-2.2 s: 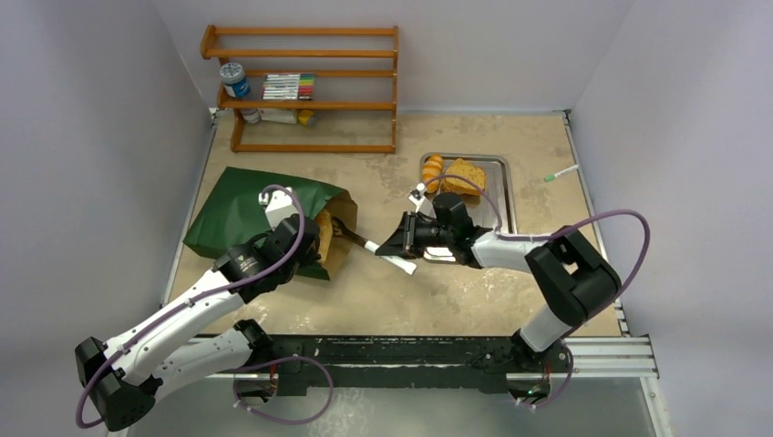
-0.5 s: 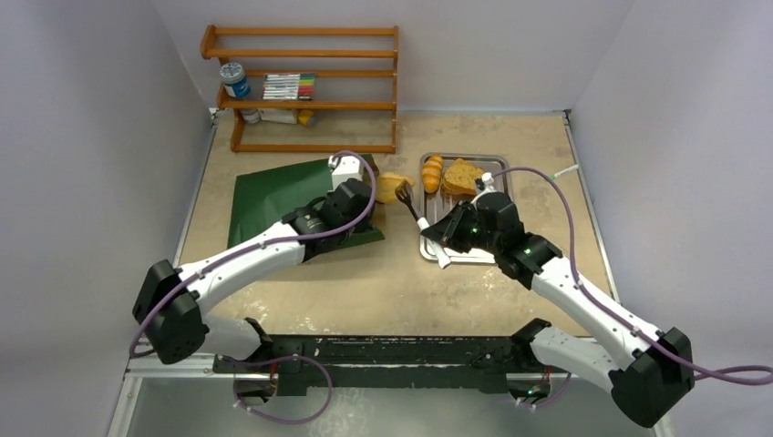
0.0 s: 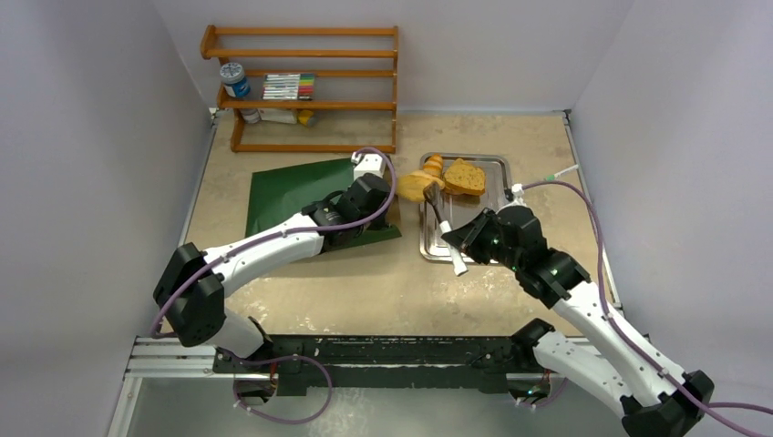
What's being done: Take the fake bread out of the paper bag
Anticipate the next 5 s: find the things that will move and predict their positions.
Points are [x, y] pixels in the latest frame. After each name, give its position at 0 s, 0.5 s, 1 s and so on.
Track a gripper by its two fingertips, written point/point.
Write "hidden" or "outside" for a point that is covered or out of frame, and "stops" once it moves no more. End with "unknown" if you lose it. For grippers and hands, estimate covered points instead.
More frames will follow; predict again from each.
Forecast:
green paper bag: [322, 205] [326, 204] [327, 204] [328, 205] [325, 208] [321, 211] [316, 214] [310, 216] [303, 219] [298, 223] [295, 226]
metal tongs: [446, 228] [466, 240] [470, 248] [467, 245] [458, 240] [449, 234] [437, 230] [403, 248] [371, 262] [362, 263] [353, 260]
flat bread wedge: [418, 186] [442, 195] [448, 204] [447, 206] [449, 205] stops
robot's left gripper: [382, 213]/[383, 213] [387, 214]/[388, 214] [387, 214]/[388, 214] [388, 215]/[389, 215] [386, 215]/[387, 215] [376, 226]/[377, 226] [364, 234]/[365, 234] [352, 234]/[353, 234] [330, 244]/[331, 244] [309, 256]/[310, 256] [305, 259]/[306, 259]
robot's right gripper: [446, 236]/[449, 238] [467, 248]/[469, 250] [471, 254]/[472, 256] [465, 250]/[467, 252] [462, 246]/[468, 252] [462, 245]/[468, 250] [439, 236]/[444, 238] [419, 245]/[423, 246] [372, 266]/[376, 266] [359, 267]/[364, 267] [356, 265]/[362, 265]

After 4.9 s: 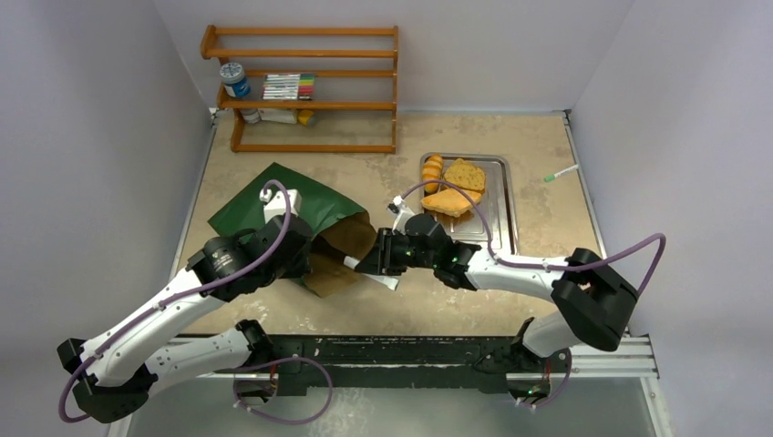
green paper bag: [295, 226] [295, 225] [295, 225] [292, 226] [288, 228] [286, 228] [284, 228] [283, 224] [283, 215] [282, 209] [285, 209]
metal tongs: [354, 263] [347, 246] [341, 231] [338, 228] [334, 226] [340, 229] [349, 232] [366, 234] [387, 230] [393, 233] [385, 255]
robot's left gripper: [305, 259]/[306, 259] [304, 261]/[305, 261] [315, 254]/[316, 254] [317, 254]/[318, 254] [318, 255]/[319, 255] [318, 255]/[319, 255] [312, 249]/[313, 248] [310, 242]/[311, 242] [313, 238]/[314, 238] [319, 225]/[320, 225] [323, 229]/[324, 229]
robot's right gripper: [357, 267]/[362, 267] [342, 238]/[348, 239] [342, 232]/[348, 233] [340, 227]/[346, 229] [335, 225]/[342, 227] [330, 225]/[335, 227] [344, 235]/[348, 237] [368, 240]/[372, 241] [390, 232]/[395, 233] [391, 242]/[396, 244] [386, 261]/[390, 263]

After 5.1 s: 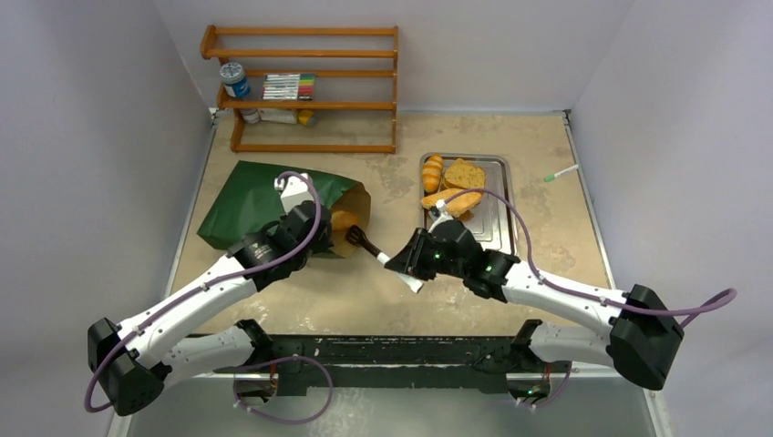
metal tongs: [384, 258] [390, 267] [387, 262] [384, 257] [378, 254] [376, 254] [376, 261] [377, 268] [372, 260] stops
robot's left gripper: [324, 231]/[324, 230] [327, 235]/[328, 235] [333, 237]/[334, 237] [334, 239]/[335, 239] [335, 241]/[335, 241] [334, 241]/[335, 241] [334, 239]/[335, 239] [335, 241]/[336, 241] [333, 241]/[334, 241] [325, 246]/[326, 245] [324, 249]/[325, 249]
robot's right gripper: [387, 265]/[392, 267] [393, 274]/[399, 277] [390, 268]/[396, 272] [387, 264]/[393, 269] [380, 261]/[386, 266] [378, 262]/[383, 267] [379, 268]/[384, 273] [378, 276]/[383, 282] [373, 270]/[377, 275] [372, 270]/[377, 276] [369, 269]/[370, 270]

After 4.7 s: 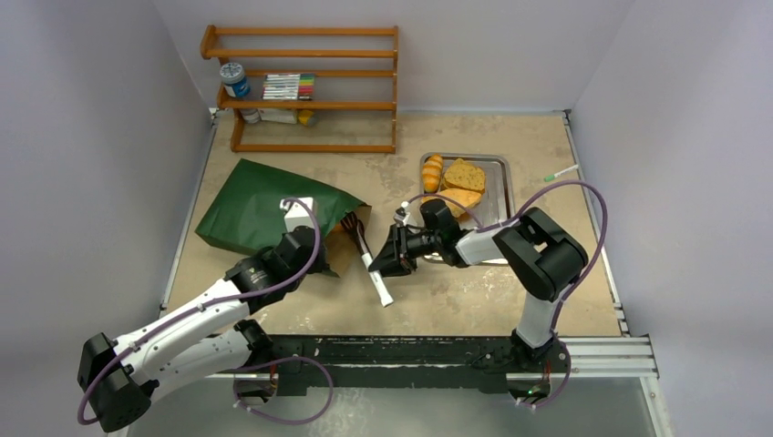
green paper bag: [284, 215] [283, 216] [285, 205] [281, 200] stops
metal tongs: [367, 258] [366, 258] [373, 246] [390, 233] [405, 220] [427, 203] [456, 185] [478, 181] [481, 191] [481, 200] [481, 209]
long striped baguette: [329, 226] [329, 226] [339, 205] [361, 185] [385, 167] [423, 146] [470, 127] [507, 130] [515, 148] [515, 161] [515, 174]
robot's left gripper: [324, 248]/[325, 248] [323, 248]/[324, 248] [331, 224]/[332, 224] [331, 210]/[332, 210] [331, 206]/[332, 206] [330, 204]/[331, 204] [332, 206]/[333, 206] [332, 209]/[333, 209] stops
robot's right gripper: [369, 268]/[374, 274] [370, 270]/[370, 270] [374, 257]/[375, 257] [389, 249]/[390, 249] [403, 237]/[403, 237] [420, 214]/[420, 214] [447, 199]/[447, 199] [461, 196]/[462, 196] [464, 201]/[465, 202] [467, 209]/[467, 210] [466, 219]/[467, 220]

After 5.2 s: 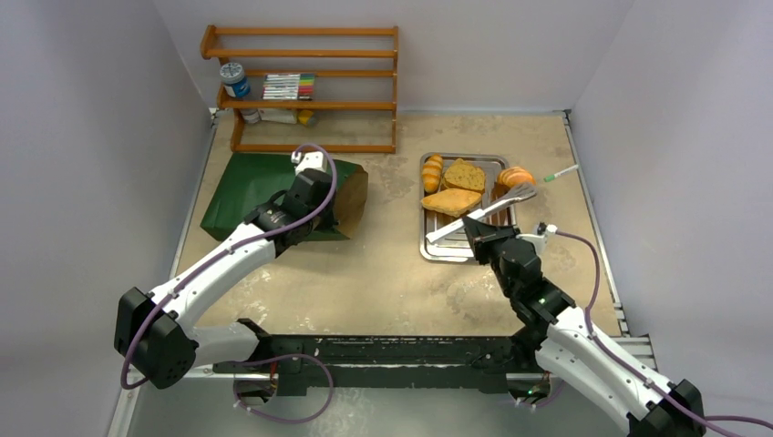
metal tongs: [481, 214] [472, 212] [456, 224] [454, 234] [450, 242] [445, 246] [439, 245] [435, 246] [430, 249] [419, 250] [407, 251]
long striped baguette: [515, 180] [510, 181] [503, 193] [501, 200] [499, 203] [495, 206] [490, 206] stops
robot's right gripper: [465, 220]/[465, 221] [457, 218]/[457, 219] [438, 229]/[438, 230] [437, 237]/[437, 238] [432, 243]/[432, 250] [430, 245]/[431, 254] [427, 248]/[429, 258] [426, 248]/[428, 259] [424, 254]/[426, 263] [422, 253]/[423, 260] [403, 260]/[408, 264]

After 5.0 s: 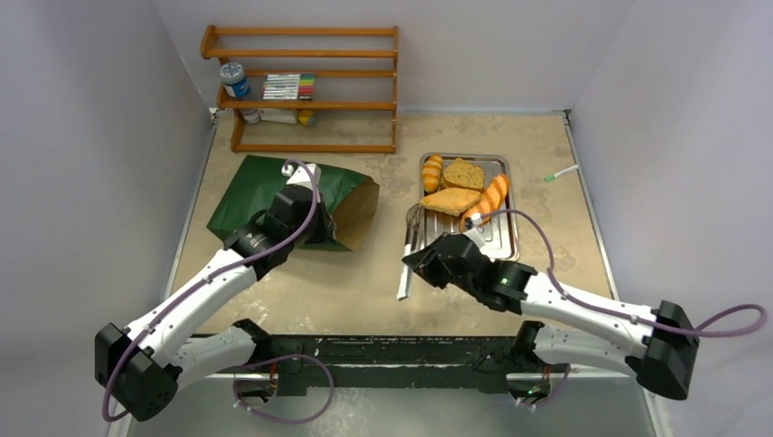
green paper bag: [294, 204] [292, 213] [289, 217] [281, 222] [272, 228] [267, 232] [266, 233] [266, 227] [266, 222] stops
metal tongs: [408, 251] [384, 253] [373, 269] [360, 286] [347, 289] [335, 285] [328, 283] [323, 273] [318, 263] stops
robot's left gripper: [333, 225]/[334, 225] [329, 243]/[330, 243] [324, 242]/[325, 242] [294, 252]/[295, 252] [269, 268]/[270, 267] [259, 266]/[260, 265] [259, 266]/[259, 265] [301, 263]/[302, 262] [313, 262]/[313, 262] [316, 262]/[316, 261] [319, 258]/[320, 257]
robot's right gripper: [405, 260]/[409, 264] [384, 265]/[390, 266] [374, 282]/[379, 281] [369, 300]/[373, 299] [355, 303]/[359, 302] [342, 293]/[346, 292] [334, 289]/[338, 288] [322, 271]/[327, 270] [320, 269]/[328, 267] [320, 264]/[334, 260] [320, 269]/[336, 262]

